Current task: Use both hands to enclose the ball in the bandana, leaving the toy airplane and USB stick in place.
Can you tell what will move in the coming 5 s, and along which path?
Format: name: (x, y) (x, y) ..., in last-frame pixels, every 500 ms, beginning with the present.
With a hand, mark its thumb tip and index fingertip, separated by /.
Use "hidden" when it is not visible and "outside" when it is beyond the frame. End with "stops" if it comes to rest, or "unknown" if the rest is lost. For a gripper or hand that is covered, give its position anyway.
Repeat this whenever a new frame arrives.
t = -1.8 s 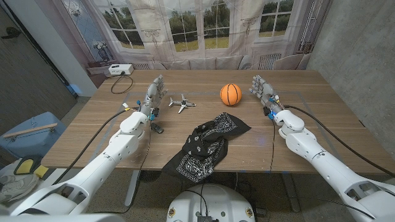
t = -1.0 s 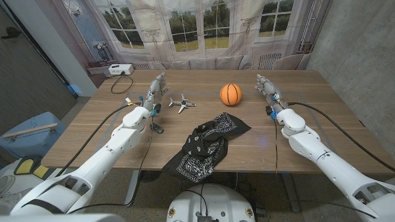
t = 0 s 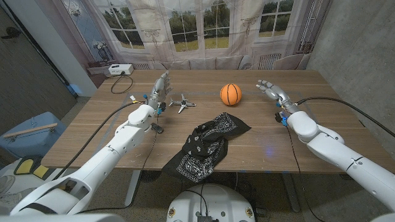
right hand: (256, 86)/(258, 81) (255, 93)/(258, 86) (254, 99)/(256, 90) (250, 104)/(249, 93) (246, 107)/(243, 95) (241, 109)/(238, 98) (239, 111)/(234, 101) (236, 114)/(228, 105) (233, 118)/(223, 109) (231, 120)/(220, 113) (228, 122)/(221, 118)

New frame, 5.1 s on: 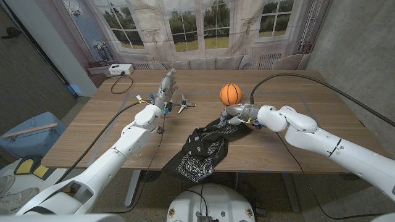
black paisley bandana: (207, 147) (207, 147) (212, 141) (219, 131) (232, 119) (245, 108) (254, 99) (257, 94) (256, 91) (255, 89) (252, 86)
left hand: (177, 87)/(175, 68) (178, 87)/(175, 68) (178, 88)/(175, 69) (179, 89)/(178, 71) (182, 90)/(186, 76) (186, 91)/(192, 79) (191, 89)/(201, 80) (203, 87)/(212, 78) (217, 86)/(222, 76) (228, 86)/(231, 75) (233, 86)/(236, 74)
right hand: (228, 122)/(222, 119) (226, 116)/(223, 113) (235, 100)/(231, 96) (249, 80)/(246, 76) (265, 64)/(259, 62) (278, 51)/(270, 49) (285, 40)/(275, 37) (284, 33)/(274, 31) (282, 28)/(272, 26) (280, 24)/(269, 22) (276, 20)/(265, 18)

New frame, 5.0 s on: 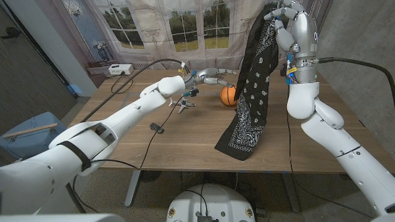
black paisley bandana: (252, 86) (250, 84) (249, 84) (249, 84) (252, 85) (255, 86) (253, 82) (251, 79) (243, 79) (229, 82) (222, 85)
left hand: (233, 86)/(236, 74) (236, 87)/(238, 75) (235, 89)/(233, 77) (230, 84)/(228, 78) (228, 76)/(228, 70) (227, 67)/(229, 61) (222, 51)/(224, 46) (216, 36)/(218, 31) (214, 25)/(216, 21) (213, 17)/(216, 13) (212, 15)/(215, 12)
right hand: (276, 20)/(265, 18) (273, 18)/(262, 16) (273, 17)/(261, 14) (274, 16)/(262, 14) (282, 19)/(272, 16) (291, 22)/(281, 18) (294, 26)/(286, 23) (297, 30)/(290, 27) (308, 24)/(302, 21) (324, 11)/(320, 8) (332, 2)/(328, 0)

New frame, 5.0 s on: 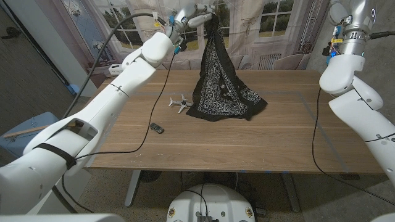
black paisley bandana: (222, 85) (222, 91) (224, 92) stops
left hand: (212, 15)/(215, 12) (207, 30)/(207, 26) (208, 34)/(206, 30) (208, 36)/(205, 33) (206, 39)/(203, 35) (204, 41)/(202, 37) (205, 41)/(203, 37) (205, 40)/(203, 36) (205, 38)/(203, 35) stops
right hand: (332, 2)/(328, 0) (326, 5)/(320, 3) (315, 22)/(308, 17) (293, 46)/(296, 36) (280, 67)/(284, 60) (268, 87)/(272, 82) (260, 100)/(264, 94) (256, 105)/(255, 96) (248, 106)/(242, 97) (240, 107)/(230, 99) (235, 107)/(222, 99)

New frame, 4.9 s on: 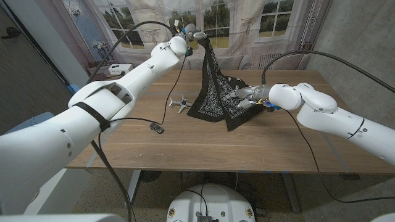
right hand: (236, 107)/(223, 99) (231, 109)/(217, 102) (228, 109)/(215, 101) (226, 109)/(215, 101) (226, 108)/(221, 101) (226, 109)/(224, 99) (225, 109)/(227, 97) (223, 107)/(230, 95) (225, 108)/(231, 94) (228, 108)/(233, 95) (233, 102)/(237, 90)

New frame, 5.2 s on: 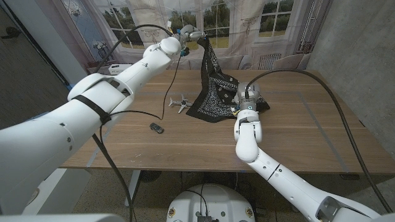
black paisley bandana: (224, 92) (227, 91) (236, 82) (240, 77) (237, 79) (234, 81) (235, 85) (238, 96) (238, 97) (240, 94) (245, 91)
left hand: (204, 35)/(203, 32) (204, 35)/(203, 32) (204, 34)/(203, 31) (204, 34)/(203, 31) (204, 38)/(202, 34) (203, 41)/(200, 37) (204, 43)/(200, 37) (207, 43)/(200, 30) (209, 44)/(202, 29) (215, 38)/(204, 27) (217, 33)/(207, 23)
right hand: (235, 99)/(239, 86) (247, 86)/(252, 76) (270, 64)/(279, 55) (283, 49)/(293, 40) (277, 47)/(284, 38) (271, 46)/(276, 36) (269, 49)/(273, 39) (269, 51)/(273, 42) (272, 52)/(276, 45) (274, 51)/(280, 47) (287, 41)/(293, 38)

